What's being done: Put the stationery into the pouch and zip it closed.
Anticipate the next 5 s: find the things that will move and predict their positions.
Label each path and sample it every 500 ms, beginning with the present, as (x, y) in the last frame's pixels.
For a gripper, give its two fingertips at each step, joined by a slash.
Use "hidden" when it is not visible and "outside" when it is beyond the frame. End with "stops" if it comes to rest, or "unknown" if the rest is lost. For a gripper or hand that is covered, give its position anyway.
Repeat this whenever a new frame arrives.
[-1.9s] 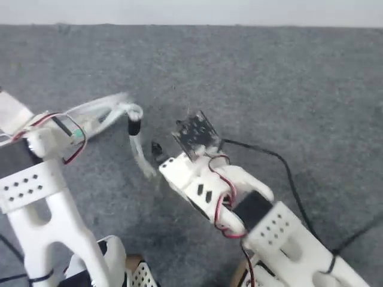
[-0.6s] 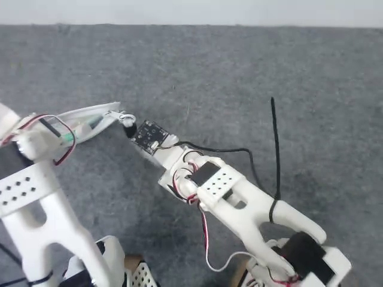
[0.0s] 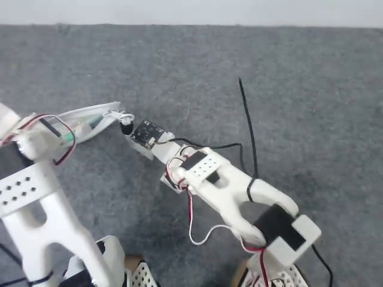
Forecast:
translucent zipper pouch: (79, 126) (79, 126) (79, 126) (79, 126) (84, 125) (109, 119) (129, 114) stops
lavender eraser: hidden hidden hidden hidden hidden hidden (193, 103) (180, 103) (167, 102) (149, 103) (133, 108)
green and white glue stick: (72, 135) (72, 135) (72, 135) (72, 135) (77, 133) (101, 127) (121, 122) (122, 121) stops
blue pen: (92, 124) (92, 124) (92, 124) (92, 124) (96, 123) (120, 119) (139, 115) stops
cream pen: (77, 127) (77, 127) (77, 127) (77, 127) (81, 125) (102, 118) (120, 112) stops
left gripper: (62, 128)/(64, 131) (62, 128)/(64, 131) (62, 128)/(64, 131) (62, 128)/(64, 131) (66, 127)/(69, 130) (89, 121)/(91, 124) (107, 116)/(109, 120) (108, 116)/(110, 119) stops
right gripper: (141, 145)/(160, 130) (141, 144)/(156, 132) (142, 142)/(153, 133) (142, 141)/(152, 132) (149, 131)/(159, 123) (171, 118)/(183, 109) (186, 107)/(200, 98) (171, 104)/(186, 95) (156, 102)/(173, 93) (137, 102)/(154, 93) (120, 108)/(137, 95)

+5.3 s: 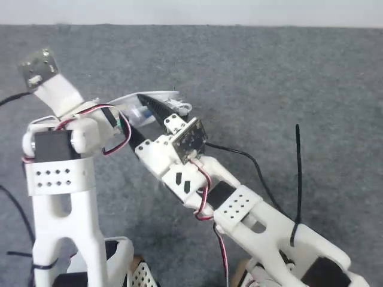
translucent zipper pouch: (132, 112) (132, 112) (133, 114) (123, 117) (123, 117) (123, 117) (123, 117) (122, 117) (125, 118) (131, 120) (151, 129)
lavender eraser: (133, 112) (138, 114) (138, 115) (128, 120) (128, 120) (128, 120) (128, 120) (128, 120) hidden hidden hidden
green and white glue stick: (124, 120) (124, 120) (124, 122) (115, 124) (115, 124) (115, 124) (115, 124) (114, 124) hidden hidden hidden
blue pen: (142, 114) (142, 114) (143, 115) (135, 117) (135, 117) (135, 117) (135, 117) (135, 117) hidden hidden hidden
cream pen: (122, 111) (122, 111) (123, 112) (116, 115) (116, 115) (116, 115) (116, 115) (115, 115) hidden hidden hidden
left gripper: (111, 115)/(113, 118) (111, 115)/(113, 118) (111, 115)/(113, 118) (99, 116)/(101, 119) (99, 116)/(101, 119) (99, 116)/(101, 119) (99, 116)/(101, 119) (98, 116)/(101, 119) (105, 113)/(108, 116) (118, 109)/(120, 112) (144, 117)/(147, 120)
right gripper: (117, 112)/(136, 94) (118, 111)/(138, 93) (138, 117)/(157, 100) (157, 129)/(176, 112) (166, 126)/(183, 110) (171, 116)/(188, 106) (167, 116)/(183, 104) (165, 115)/(178, 105) (161, 135)/(172, 127) (156, 169)/(165, 160) (155, 185)/(164, 174)

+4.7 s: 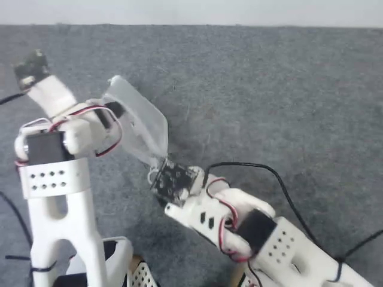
translucent zipper pouch: (133, 121) (163, 134) (193, 147) (203, 142) (212, 136) (220, 130) (220, 130) (218, 124) (216, 116) (213, 109) (212, 107)
left gripper: (123, 108)/(125, 111) (159, 124)/(161, 127) (195, 141)/(197, 143) (176, 141)/(190, 153) (162, 142)/(184, 163) (169, 147)/(190, 170) (187, 143)/(207, 168) (190, 140)/(206, 159) (190, 136)/(200, 148) (190, 133)/(194, 137) (190, 132)/(193, 134)
right gripper: (154, 182)/(162, 173) (156, 186)/(165, 175) (159, 190)/(168, 177) (175, 172)/(186, 159) (190, 156)/(204, 143) (203, 149)/(218, 138) (203, 149)/(218, 138) (205, 143)/(220, 132) (207, 136)/(223, 125) (209, 128)/(226, 119) (211, 120)/(227, 110)

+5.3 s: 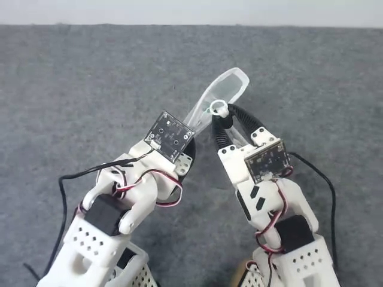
translucent zipper pouch: (212, 106) (212, 106) (211, 105) (215, 106) (222, 108) (246, 120) (227, 120) (202, 122) (189, 122) (184, 119) (181, 117)
lavender eraser: hidden hidden hidden hidden hidden (247, 130) (227, 131) (201, 134) (190, 135) (185, 134) (181, 133)
green and white glue stick: (209, 109) (211, 107) (210, 106) hidden hidden (220, 115) (207, 118) (186, 126) (174, 130) (168, 128) (163, 127)
blue pen: hidden hidden hidden hidden hidden (229, 130) (216, 134) (196, 141) (186, 142) (182, 139) (178, 138)
cream pen: hidden hidden hidden hidden hidden (230, 143) (216, 146) hidden hidden hidden hidden
left gripper: (190, 132)/(193, 134) (190, 131)/(193, 134) (190, 130)/(193, 133) (191, 132)/(194, 134) (191, 132)/(194, 134) (188, 132)/(191, 134) (187, 141)/(205, 155) (185, 150)/(217, 175) (180, 152)/(217, 180) (175, 153)/(212, 180) (169, 152)/(207, 178)
right gripper: (212, 114)/(228, 104) (218, 111)/(233, 100) (218, 100)/(233, 90) (240, 88)/(255, 77) (257, 79)/(272, 70) (290, 77)/(307, 72) (248, 91)/(264, 81) (208, 97)/(223, 84) (193, 92)/(207, 78) (183, 85)/(197, 71) (176, 81)/(190, 66)

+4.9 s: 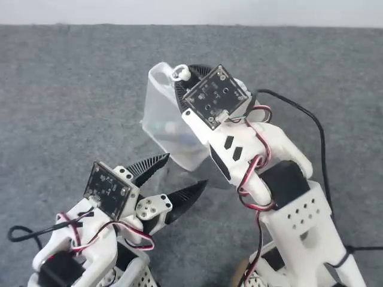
translucent zipper pouch: (180, 117) (186, 118) (192, 119) (191, 119) (190, 117) (194, 121) (199, 128) (199, 132) (191, 131) (188, 130) (186, 128)
left gripper: (170, 154)/(208, 180) (163, 145)/(203, 168) (157, 137)/(198, 156) (162, 139)/(202, 160) (159, 134)/(200, 153) (156, 133)/(198, 151) (160, 140)/(201, 162) (158, 140)/(200, 162) (149, 130)/(191, 146) (151, 129)/(185, 139) (156, 129)/(179, 135)
right gripper: (175, 80)/(189, 65) (180, 83)/(193, 68) (185, 85)/(198, 71) (182, 89)/(196, 75) (183, 88)/(197, 74) (190, 88)/(204, 75) (198, 91)/(212, 78) (200, 95)/(213, 82) (192, 100)/(205, 86) (193, 94)/(206, 81) (196, 86)/(210, 73)

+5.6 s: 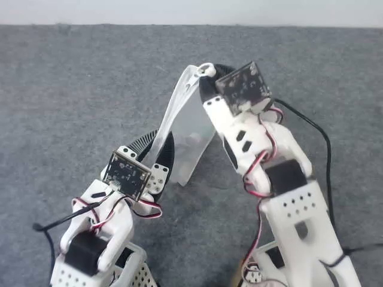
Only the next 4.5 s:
translucent zipper pouch: (184, 127) (185, 126) (183, 125) (175, 124) (159, 118) (136, 106) (164, 143) (178, 179) stops
lavender eraser: (190, 143) (189, 142) (188, 140) (181, 138) (174, 138) hidden hidden (181, 183) stops
green and white glue stick: (199, 135) (200, 134) (199, 132) (192, 131) (187, 130) hidden hidden (155, 157) stops
left gripper: (162, 129)/(171, 130) (163, 128)/(172, 130) (163, 128)/(172, 131) (155, 127)/(164, 129) (142, 118)/(153, 121) (133, 103)/(144, 109) (137, 114)/(176, 122) (129, 117)/(166, 121) (126, 115)/(139, 115) (119, 114)/(123, 114)
right gripper: (200, 77)/(214, 64) (213, 68)/(227, 58) (219, 70)/(237, 62) (222, 90)/(242, 87) (225, 109)/(233, 108) (222, 116)/(227, 115) (222, 116)/(227, 115) (224, 116)/(228, 116) (231, 115)/(235, 115) (247, 113)/(251, 113)

